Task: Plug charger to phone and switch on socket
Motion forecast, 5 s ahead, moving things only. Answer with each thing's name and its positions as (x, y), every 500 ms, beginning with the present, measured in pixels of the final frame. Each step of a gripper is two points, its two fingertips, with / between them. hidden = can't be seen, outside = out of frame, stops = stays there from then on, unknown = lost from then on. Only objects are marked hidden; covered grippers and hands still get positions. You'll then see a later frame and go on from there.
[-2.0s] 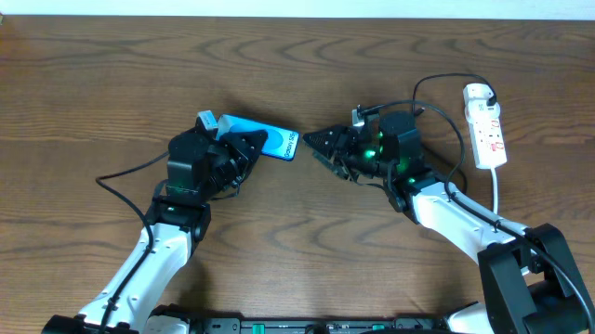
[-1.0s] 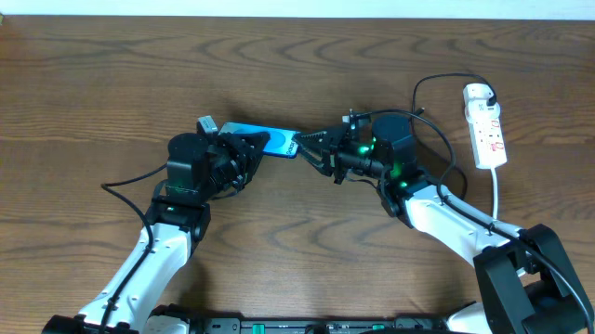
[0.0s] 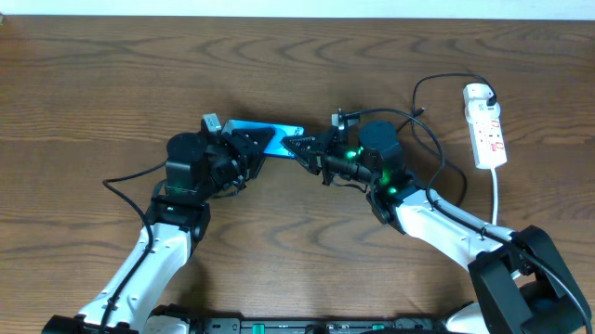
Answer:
blue-screen Galaxy phone: (264, 138) (277, 122) (275, 120) (265, 126) (259, 130) (257, 139) (252, 149) (251, 183) (258, 185) (273, 158) (289, 131)
robot's left gripper: (270, 141)/(273, 130) (271, 133)/(275, 123) (267, 129)/(268, 118) (261, 126)/(260, 116) (260, 123)/(260, 122) (258, 137)/(258, 135) (251, 144)/(251, 143) (248, 181)/(248, 179) (253, 184)/(253, 182) (271, 148)/(271, 146) (284, 108)/(284, 106)
robot's right gripper: (282, 140)/(282, 140) (299, 124)/(299, 124) (295, 125)/(295, 125) (282, 130)/(282, 130) (276, 133)/(276, 134) (276, 131)/(281, 145) (323, 111)/(338, 124) (334, 125)/(351, 138) (364, 140)/(393, 152) (368, 148)/(399, 162) (378, 150)/(412, 166)

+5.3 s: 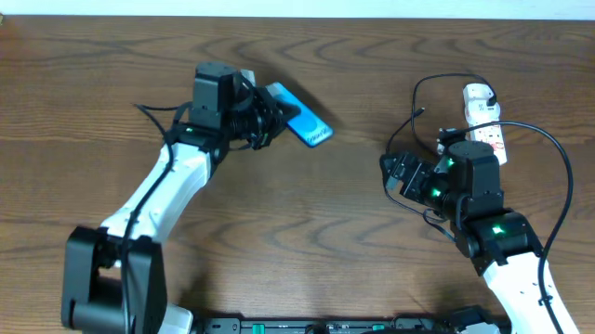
blue-screen Galaxy phone: (298, 115) (306, 138) (311, 147) stops
robot's left gripper: (298, 110)/(298, 109) (309, 134)/(310, 133) (321, 149)/(321, 149) stops
robot's right gripper: (387, 157)/(423, 174) (409, 139)/(451, 164) (385, 145)/(426, 167) (383, 128)/(423, 151) (377, 132)/(411, 150) (385, 128)/(411, 148) (380, 130)/(401, 145) (381, 139)/(389, 143) (355, 179)/(371, 180) (351, 162)/(382, 169) (362, 132)/(383, 142)

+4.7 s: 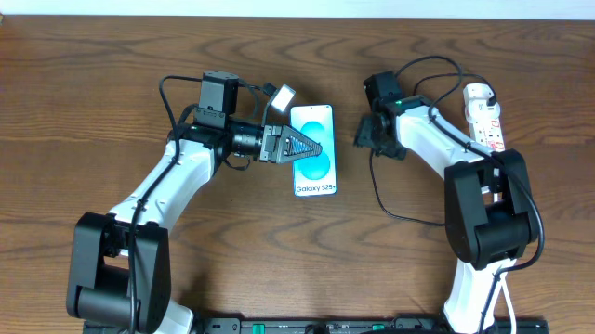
blue-screen Galaxy phone: (313, 150) (313, 150) (313, 150) (313, 150) (314, 146) (315, 125) (318, 119) (320, 113) stops
black charger cable: (424, 149) (424, 149) (424, 149) (424, 149) (425, 150) (426, 154) (420, 162) (414, 170) (410, 174) stops
robot's left gripper: (321, 150)/(321, 150) (321, 150)/(321, 150) (321, 150)/(321, 150) (321, 150)/(321, 150) (321, 148)/(321, 148) (322, 121)/(323, 121) (323, 110)/(324, 110) stops
robot's right gripper: (360, 142)/(387, 152) (364, 133)/(382, 141) (373, 134)/(384, 139) (379, 139)/(381, 140) (378, 140)/(378, 140) (373, 151)/(373, 151) (388, 165)/(388, 165) (351, 195)/(351, 195) (347, 184)/(347, 184) (343, 186)/(343, 186) (341, 184)/(341, 184)

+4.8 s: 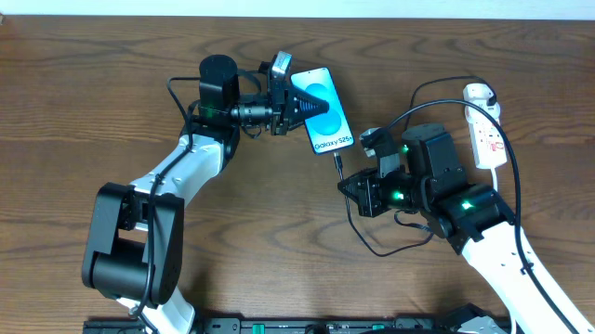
robot's left gripper: (327, 110)/(328, 109) (328, 111)/(328, 111) (328, 111)/(328, 110) (328, 111)/(328, 110) (328, 111)/(328, 111) (328, 112)/(328, 111) (327, 113)/(327, 112) (333, 116)/(333, 115) (333, 113)/(333, 113) (333, 114)/(334, 113) (340, 119)/(340, 119)
robot's right gripper: (341, 185)/(341, 185) (341, 184)/(341, 184) (338, 186)/(338, 186) (339, 185)/(339, 185) (339, 186)/(339, 186) (339, 184)/(339, 184) (340, 178)/(340, 178) (341, 176)/(341, 176) (340, 171)/(340, 171) (337, 170)/(337, 170) (335, 170)/(343, 168)

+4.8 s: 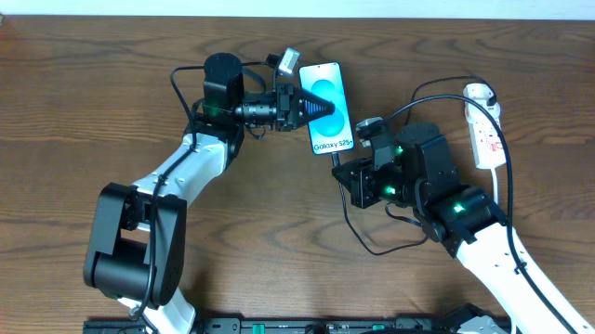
blue-screen Galaxy phone: (326, 109) (331, 114) (336, 119) (338, 122) (337, 122) (333, 118) (339, 121) (342, 107) (352, 112) (355, 126) (356, 143)
black charger cable: (407, 173) (408, 175) (409, 176) (409, 177) (409, 177) (408, 176) (409, 177) (416, 173) (419, 175) (418, 178) (418, 183)
robot's left gripper: (335, 112)/(335, 112) (346, 126)/(346, 126) (346, 126)/(346, 126) (346, 126)/(346, 126) (346, 126)/(346, 126) (341, 122)/(342, 122) (348, 125)/(348, 125) (350, 108)/(351, 108) (359, 127)/(360, 126) (360, 140)/(361, 140) (360, 147)/(361, 147)
robot's right gripper: (336, 168)/(336, 167) (340, 175)/(362, 167) (339, 194)/(368, 183) (326, 192)/(341, 187) (333, 181)/(335, 180) (329, 174)/(330, 174) (325, 174)/(337, 171) (377, 183)/(415, 177) (467, 176)/(516, 180) stops

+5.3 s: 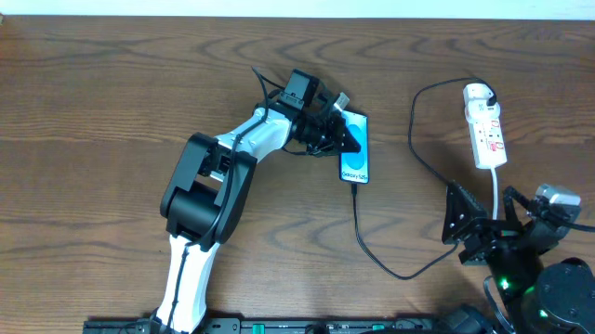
robot's left gripper: (357, 148)/(358, 148) (352, 155)/(353, 154) (349, 158)/(354, 156) (346, 159)/(356, 156) (339, 158)/(353, 154) (338, 157)/(352, 155) (338, 157)/(352, 156) (331, 153)/(347, 153) (328, 151)/(345, 151) (271, 133)/(295, 131) (183, 110)/(214, 101)
robot's right gripper: (468, 175)/(519, 182) (443, 162)/(496, 171) (434, 158)/(486, 168) (434, 158)/(486, 169) (433, 158)/(487, 169) (433, 158)/(487, 169) (433, 158)/(487, 169) (433, 158)/(487, 169) (433, 159)/(487, 170) (422, 159)/(479, 170) (383, 161)/(439, 167)

